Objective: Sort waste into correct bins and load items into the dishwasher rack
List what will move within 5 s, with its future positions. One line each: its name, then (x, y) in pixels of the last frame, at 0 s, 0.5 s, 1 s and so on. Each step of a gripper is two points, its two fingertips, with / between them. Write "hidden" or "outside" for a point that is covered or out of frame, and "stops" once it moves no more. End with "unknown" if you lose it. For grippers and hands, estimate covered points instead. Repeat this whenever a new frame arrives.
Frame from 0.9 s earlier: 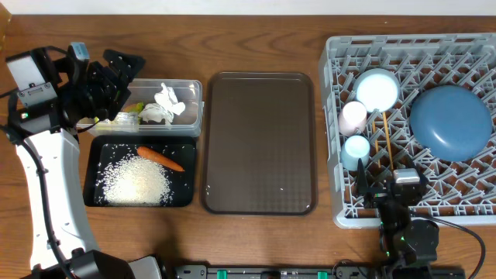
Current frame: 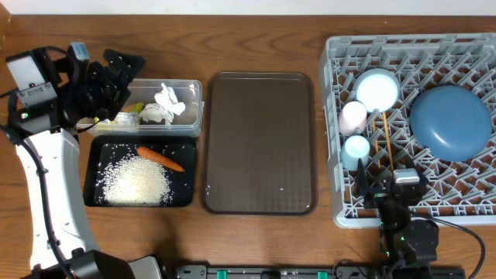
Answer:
left gripper: (108, 51)/(144, 60) (125, 59)/(162, 62) (160, 115)/(197, 122) (152, 173)/(192, 199) (164, 174)/(197, 184) (154, 152)/(189, 160) (143, 149)/(180, 151) (142, 153)/(184, 155) stops

